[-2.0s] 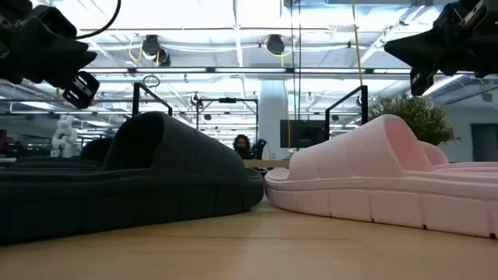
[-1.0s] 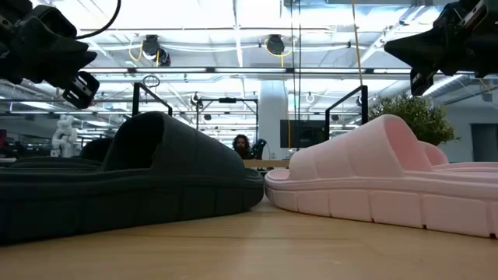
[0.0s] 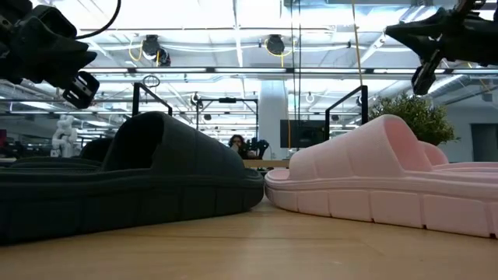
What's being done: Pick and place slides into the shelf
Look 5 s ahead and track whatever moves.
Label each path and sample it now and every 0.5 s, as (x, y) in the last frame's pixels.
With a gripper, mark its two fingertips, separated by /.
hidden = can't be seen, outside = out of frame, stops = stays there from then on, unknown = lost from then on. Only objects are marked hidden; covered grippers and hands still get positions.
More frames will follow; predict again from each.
left gripper: (97, 54)/(89, 45) (104, 2)/(90, 0) outside outside outside outside (114, 65)/(119, 61) (96, 108)/(102, 104) (111, 116)/(117, 113) (118, 120)/(124, 116) (124, 122)/(130, 117)
right gripper: (384, 32)/(387, 27) (401, 0)/(408, 0) outside outside outside outside outside outside outside outside outside

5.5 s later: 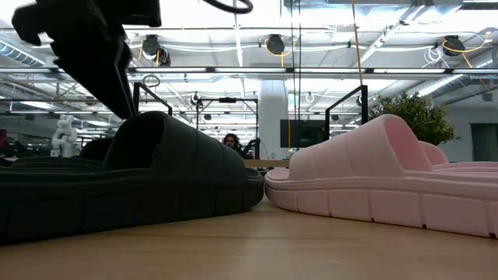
black slide sandal: (95, 170) (101, 170) (106, 170) (106, 170) (106, 170) (106, 170) (110, 170) (120, 133) (158, 47) (178, 62) (191, 105)
black slide sandal: (128, 182) (128, 182) (128, 182) (128, 182) (128, 182) (128, 182) (128, 182) (131, 192) stops
left gripper: (130, 124)/(135, 118) (132, 154)/(128, 142) (138, 126)/(143, 122) (138, 142)/(139, 132) (138, 157)/(135, 143) (138, 169)/(132, 152) (133, 164)/(131, 155) (134, 121)/(131, 113) outside outside (193, 105)/(195, 101)

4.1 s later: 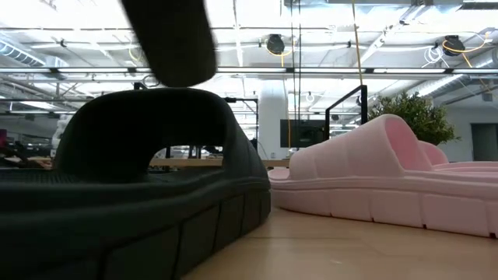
black slide sandal: (167, 28) (181, 71) (191, 105) hidden hidden hidden hidden (176, 129) (171, 137) (168, 142) (167, 145)
left gripper: outside outside (192, 106)/(194, 102) (190, 110)/(191, 106) (187, 114)/(189, 111) (185, 119)/(186, 116) (182, 124)/(183, 121) (180, 126)/(182, 123) (178, 136)/(179, 132) (178, 140)/(179, 135) (177, 142)/(178, 137)

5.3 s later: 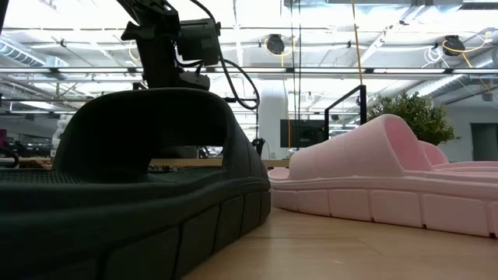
left gripper: (177, 142)/(178, 136) (175, 143)/(179, 134) (175, 134)/(180, 126) (178, 94)/(183, 89) outside outside (138, 68)/(150, 64) (146, 91)/(156, 85) (142, 105)/(151, 95) (152, 105)/(162, 96) (148, 104)/(159, 95)

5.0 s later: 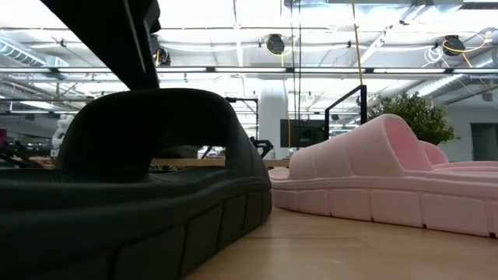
black slide sandal: (131, 191) (131, 192) (130, 190) (129, 187) (135, 93) (122, 73) (116, 73) (139, 58) (233, 4) (235, 41) (242, 81)
left gripper: (148, 104)/(159, 95) (136, 119)/(155, 103) (134, 127)/(155, 108) (142, 134)/(158, 114) (147, 27)/(159, 23) (132, 6)/(144, 9) (126, 6)/(137, 10) (131, 0)/(142, 4) outside (234, 37)/(235, 40) (243, 72)/(244, 70)

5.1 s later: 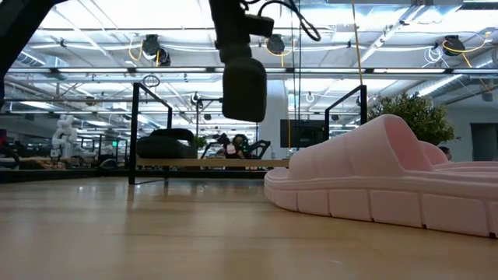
black slide sandal: (244, 89) (236, 93) (227, 114) (219, 132) (213, 140) (213, 142) stops
left gripper: (245, 80)/(246, 78) (230, 87)/(232, 84) (221, 110)/(222, 107) (211, 128)/(213, 124) (205, 137)/(206, 133) (205, 138)/(206, 134) (204, 138)/(206, 134) (204, 139)/(207, 134) (203, 135)/(206, 131) (202, 131)/(205, 128) (205, 36)/(209, 33)

